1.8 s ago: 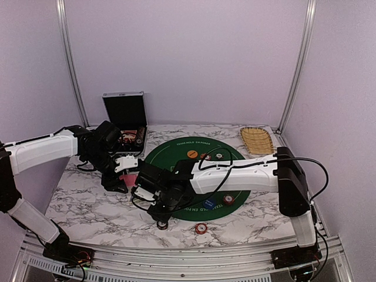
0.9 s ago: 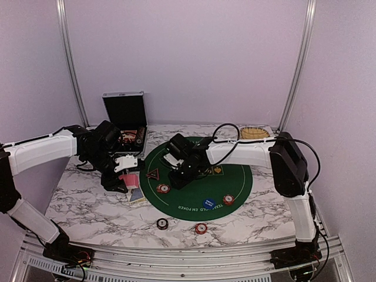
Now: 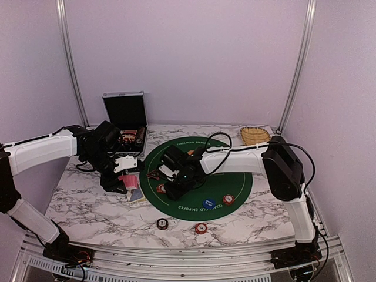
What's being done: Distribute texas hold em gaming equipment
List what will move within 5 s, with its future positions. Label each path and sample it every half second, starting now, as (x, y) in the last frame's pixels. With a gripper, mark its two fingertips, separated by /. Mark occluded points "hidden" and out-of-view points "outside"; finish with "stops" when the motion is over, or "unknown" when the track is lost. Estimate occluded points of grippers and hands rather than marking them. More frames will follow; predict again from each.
robot's right gripper: (169, 198)/(176, 193) (167, 200)/(174, 195) (168, 201)/(178, 193) (162, 221)/(175, 206) (159, 232)/(170, 216) (158, 231)/(167, 219) (159, 229)/(164, 221) (160, 228)/(165, 220) (172, 219)/(178, 212) (192, 213)/(199, 207) (193, 211)/(200, 206)

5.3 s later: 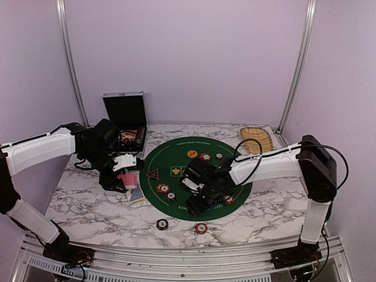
red-backed card deck: (127, 181) (128, 180) (130, 180) (134, 181) (136, 179) stops
red-backed playing card: (127, 180) (128, 179) (131, 178) (135, 179) (137, 178) (137, 177) (138, 177) (138, 177) (139, 177) (140, 177) (143, 176)
robot's left gripper: (124, 178)/(125, 192) (125, 179)/(125, 193) (129, 176)/(129, 191) (132, 176)/(133, 191) (133, 174)/(135, 190) stops
robot's right gripper: (190, 212)/(202, 203) (176, 192)/(192, 185) (160, 175)/(175, 179) (152, 174)/(163, 182) (148, 174)/(158, 184) (144, 178)/(152, 189) (138, 174)/(145, 185) (129, 175)/(136, 185) (133, 178)/(140, 186) (137, 177)/(143, 184) (141, 176)/(147, 182)

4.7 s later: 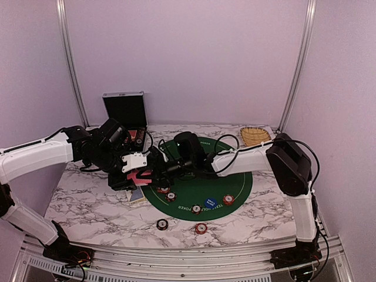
red-backed playing card: (141, 177) (145, 176) (148, 176) (158, 167) (164, 163) (158, 161) stops
robot's right gripper: (138, 177)/(145, 183) (143, 176)/(148, 181) (151, 175)/(154, 178) (165, 164)/(165, 165) (171, 156)/(171, 157) (165, 155)/(165, 155) (166, 158)/(166, 158) (164, 155)/(169, 159) (161, 159)/(169, 163) (162, 148)/(174, 155) (151, 165)/(163, 174)

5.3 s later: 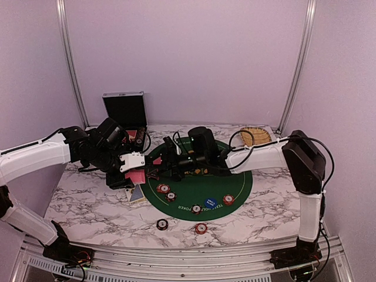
red-backed playing card: (135, 176) (135, 176) (135, 176) (136, 176) (138, 176) (144, 175) (152, 172) (179, 147) (199, 138) (202, 142) (201, 145)
robot's right gripper: (146, 165)/(156, 175) (136, 170)/(146, 180) (128, 171)/(137, 182) (125, 174)/(134, 183) (134, 173)/(141, 180) (142, 171)/(146, 175) (152, 169)/(152, 169) (181, 145)/(181, 145) (203, 134)/(203, 134) (203, 137)/(203, 137) (202, 144)/(205, 146)

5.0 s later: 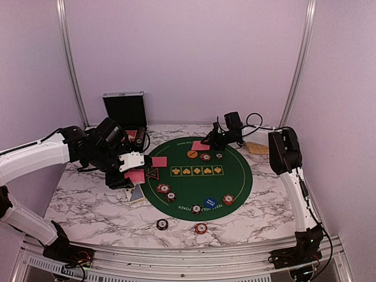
red-backed playing card: (135, 176) (135, 176) (135, 175) (135, 175) (135, 175) (135, 175) (136, 174) (137, 174) (139, 174) (142, 174) (151, 174)
robot's right gripper: (202, 143)/(205, 146) (204, 142)/(213, 146) (208, 135)/(223, 139) (177, 159)/(190, 166) (149, 172)/(160, 180) (136, 169)/(145, 179) (126, 171)/(134, 181) (129, 173)/(137, 181) (138, 171)/(144, 177) (145, 171)/(148, 174) (153, 170)/(154, 172)

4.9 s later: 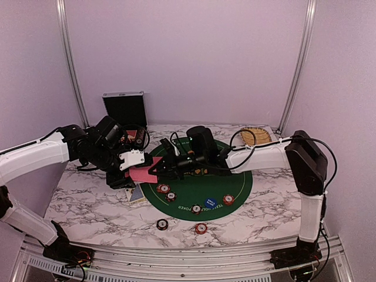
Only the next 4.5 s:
red-backed playing card: (144, 174) (174, 175) (199, 181) (203, 189) stops
robot's right gripper: (150, 172)/(151, 173) (181, 170)/(181, 170) (204, 176)/(205, 176) (207, 184)/(208, 184) (211, 184)/(214, 185) (204, 172)/(217, 176) (161, 163)/(173, 171) (141, 167)/(150, 176) (132, 169)/(140, 179) (131, 172)/(140, 181)

